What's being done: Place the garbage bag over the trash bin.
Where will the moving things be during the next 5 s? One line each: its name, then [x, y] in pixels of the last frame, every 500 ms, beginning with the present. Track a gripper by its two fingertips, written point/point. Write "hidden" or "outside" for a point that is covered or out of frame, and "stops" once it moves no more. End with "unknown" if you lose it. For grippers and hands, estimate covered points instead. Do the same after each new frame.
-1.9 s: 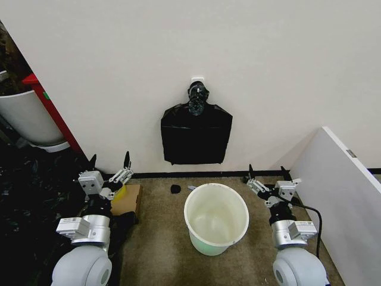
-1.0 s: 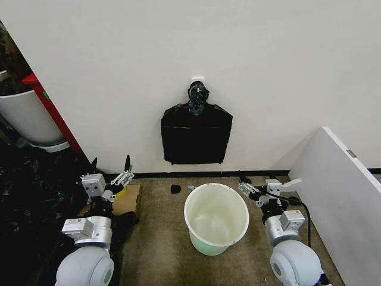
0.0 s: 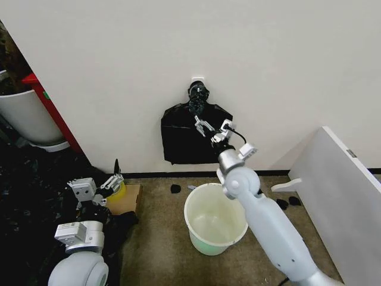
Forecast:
black garbage bag: [196, 128] [196, 128] [196, 128] [195, 127] [196, 139] [198, 148] [200, 146] [202, 143] [205, 141] stops
robot's left gripper: [84, 166]/[116, 162] [82, 167]/[114, 163] [84, 168]/[115, 163] [80, 168]/[112, 164] [82, 170]/[113, 165] [81, 169]/[113, 165] [81, 170]/[113, 166] [86, 173]/[116, 169] [87, 175]/[117, 171] [85, 171]/[115, 167] [95, 148]/[124, 148]
robot's right gripper: [212, 120]/[197, 114] [202, 110]/[191, 106] [196, 107]/[194, 107] [195, 129]/[195, 129] [186, 186]/[186, 186] [190, 214]/[190, 214] [199, 202]/[196, 208] [230, 181]/[215, 194] [227, 147]/[208, 158] [220, 148]/[214, 153] [219, 151]/[219, 151]

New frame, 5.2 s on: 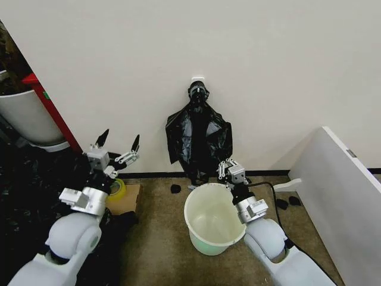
black garbage bag: [204, 141] [208, 141] [207, 141] [207, 141] [206, 140] [205, 139] [203, 139] [200, 148] [196, 164] [204, 164] [214, 159]
robot's left gripper: [109, 132]/[137, 137] [112, 137]/[140, 142] [108, 139]/[136, 143] [108, 136]/[136, 140] [141, 119]/[165, 132] [170, 139]/[188, 154] [177, 144]/[187, 153] [168, 145]/[168, 145] [148, 160]/[148, 160] [162, 151]/[162, 151] [175, 150]/[175, 150]
robot's right gripper: [217, 149]/[217, 149] [220, 154]/[210, 161] [233, 148]/[218, 158] [227, 151]/[222, 154] [220, 148]/[220, 148] [215, 147]/[215, 147] [214, 149]/[214, 149] [215, 160]/[215, 160] [225, 186]/[225, 186] [238, 164]/[238, 164] [245, 159]/[245, 159]

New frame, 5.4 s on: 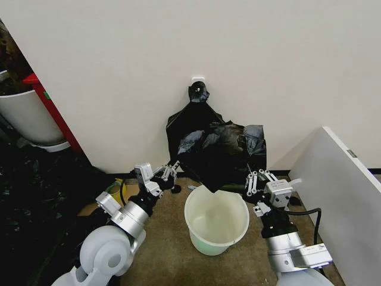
black garbage bag: [223, 156] [220, 170] [216, 185] [218, 194] [222, 202] [220, 204] [220, 213] [219, 222] [220, 226] [220, 230] [217, 229]
robot's left gripper: [180, 155]/[180, 155] [186, 172]/[186, 172] [187, 187]/[187, 187] [196, 199]/[196, 199] [213, 205]/[213, 205] [192, 207]/[192, 207] [181, 214]/[181, 214] [177, 228]/[177, 228] [173, 231]/[174, 231] [174, 229]/[174, 229] [175, 225]/[175, 225]
robot's right gripper: [248, 153]/[248, 154] [239, 162]/[239, 162] [230, 178]/[230, 178] [234, 187]/[234, 187] [244, 199]/[244, 199] [251, 213]/[251, 213] [251, 225]/[251, 225] [256, 245]/[256, 245] [262, 250]/[262, 250] [262, 245]/[262, 245] [258, 246]/[255, 247]

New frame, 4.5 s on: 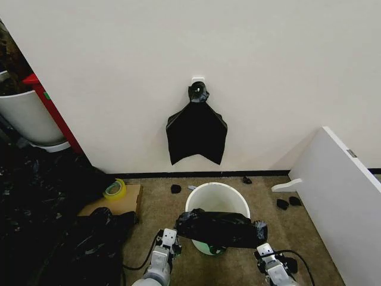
black garbage bag: [220, 230] [217, 229] [214, 231] [215, 233] [216, 234] [216, 234] [213, 230] [204, 222] [196, 214] [194, 215] [199, 218]
robot's left gripper: [174, 229]/[174, 229] [175, 225]/[175, 225] [151, 232]/[165, 234] [140, 228]/[168, 232] [141, 205]/[170, 207] [138, 202]/[166, 201] [133, 208]/[161, 205] [136, 210]/[163, 207] [136, 210]/[164, 207] [135, 213]/[164, 209] [134, 214]/[163, 210]
robot's right gripper: [262, 245]/[262, 245] [258, 246]/[255, 247] [266, 254]/[249, 262] [271, 227]/[244, 237] [258, 166]/[236, 174] [237, 179]/[224, 193] [227, 183]/[220, 190] [224, 190]/[223, 190] [231, 193]/[231, 193] [237, 206]/[236, 206] [238, 191]/[224, 192]

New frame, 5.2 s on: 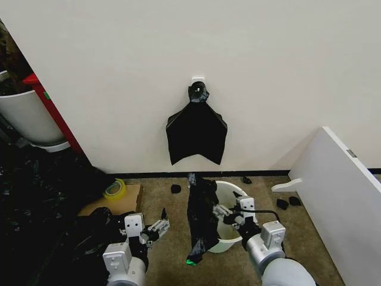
black garbage bag: [202, 217] [202, 217] [203, 217] [206, 215] [210, 213] [211, 213] [211, 212] [213, 210] [209, 210] [207, 203] [210, 188]
pale green trash bin: [222, 216] [222, 216] [222, 216] [222, 216] [222, 216] [222, 216] [222, 216] [221, 215] [219, 216] [208, 211] [203, 206]
robot's left gripper: [135, 215]/[163, 210] [133, 206]/[160, 202] [138, 206]/[165, 202] [154, 205]/[178, 203] [169, 206]/[192, 206] [186, 200]/[207, 202] [190, 201]/[211, 204] [195, 205]/[209, 207] [194, 207]/[195, 208] [179, 198]/[180, 198] [174, 178]/[175, 179]
robot's right gripper: [231, 193]/[212, 196] [220, 203]/[204, 209] [217, 207]/[214, 208] [220, 204]/[220, 204] [232, 207]/[232, 207] [233, 207]/[233, 207] [235, 206]/[235, 206] [235, 205]/[235, 205] [234, 203]/[234, 203] [237, 186]/[237, 186] [248, 190]/[248, 190]

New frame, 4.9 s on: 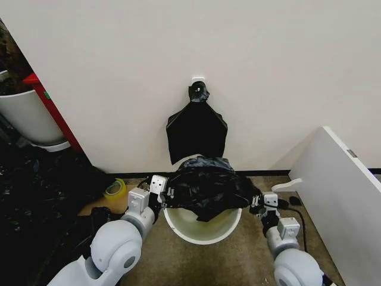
black garbage bag: [211, 189] [209, 185] [213, 181] [211, 181] [208, 179] [208, 171] [207, 174] [206, 176] stops
pale green trash bin: [202, 206] [204, 204] [211, 200] [202, 193] [196, 192] [195, 187] [197, 185] [200, 183] [200, 182] stops
robot's left gripper: [173, 181]/[173, 181] [182, 177]/[182, 177] [186, 193]/[186, 193] [180, 170]/[180, 170] [177, 166]/[177, 166] [178, 155]/[178, 155] [172, 147]/[172, 147] [177, 154]/[177, 154] [175, 164]/[175, 164] [170, 169]/[171, 169] [170, 169]/[171, 169]
robot's right gripper: [252, 186]/[252, 186] [232, 194]/[232, 194] [238, 178]/[238, 178] [247, 170]/[247, 170] [250, 169]/[250, 169] [246, 180]/[246, 180] [232, 197]/[232, 197] [241, 200]/[233, 208] [263, 192]/[242, 210] [257, 187]/[236, 202] [240, 190]/[215, 205]

